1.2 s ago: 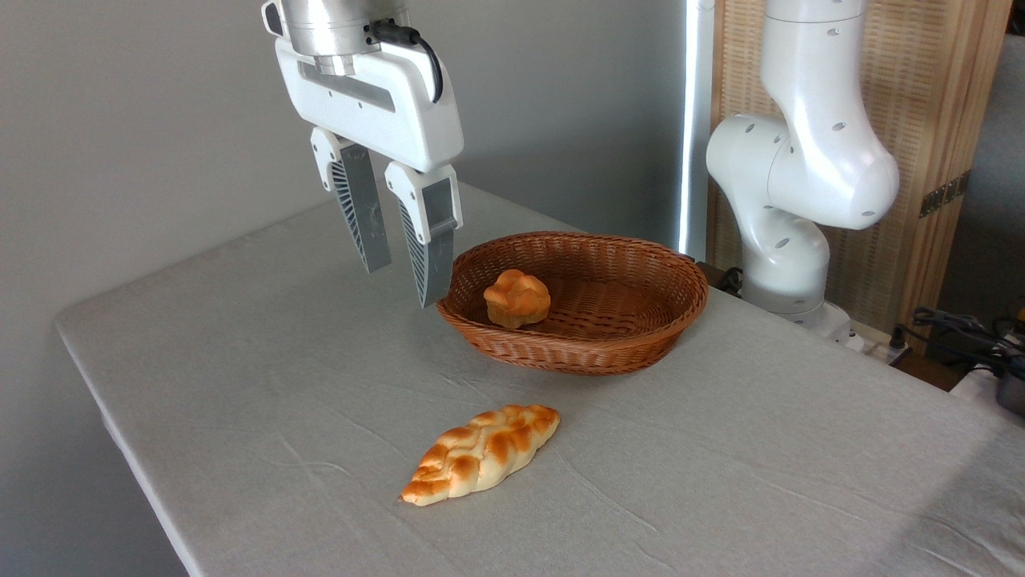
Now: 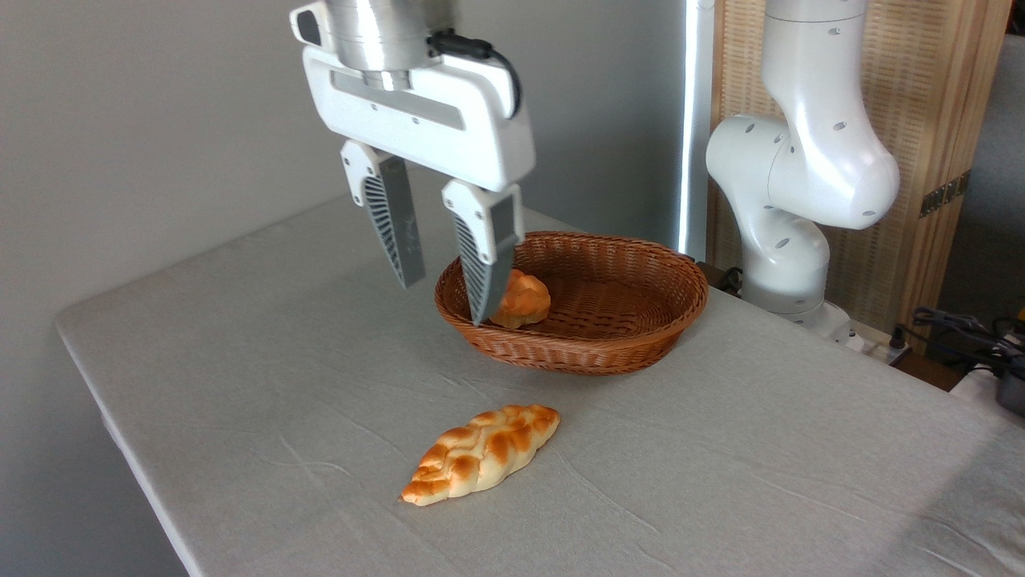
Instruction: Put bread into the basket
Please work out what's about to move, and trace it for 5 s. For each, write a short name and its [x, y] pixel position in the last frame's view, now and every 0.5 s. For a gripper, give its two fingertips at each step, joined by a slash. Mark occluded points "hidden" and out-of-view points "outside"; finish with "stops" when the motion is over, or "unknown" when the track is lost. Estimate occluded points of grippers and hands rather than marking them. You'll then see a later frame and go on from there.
braided bread loaf: [481, 454] [481, 454] [481, 454] [481, 454] [481, 454] [475, 450] [440, 431] [503, 277] [595, 258] [617, 288] [618, 307]
robot gripper: [413, 284]/[482, 322] [431, 347]/[491, 386] [449, 411]/[499, 450] [458, 439]/[505, 478] [459, 441]/[503, 476] [456, 440]/[486, 463] [428, 422]/[443, 435] [494, 270]/[505, 280] [585, 255]/[590, 263] [605, 262]/[613, 282] [599, 263]/[611, 291]

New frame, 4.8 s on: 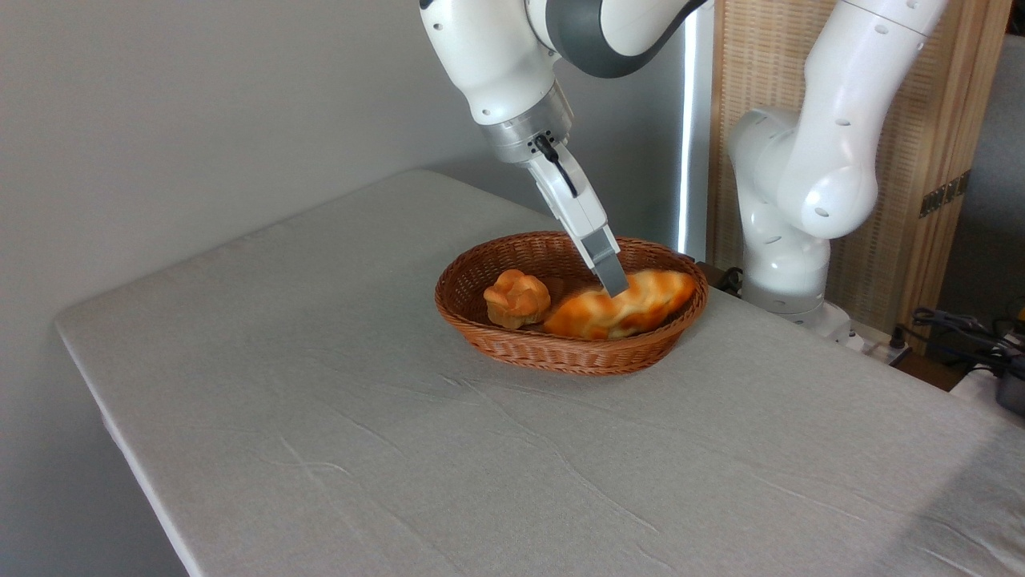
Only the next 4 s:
robot gripper: [607, 264]/[618, 293] [586, 260]/[601, 288] [466, 232]/[508, 274] [412, 244]/[458, 288] [398, 244]/[443, 286] [388, 247]/[434, 287] [387, 255]/[435, 293] stops

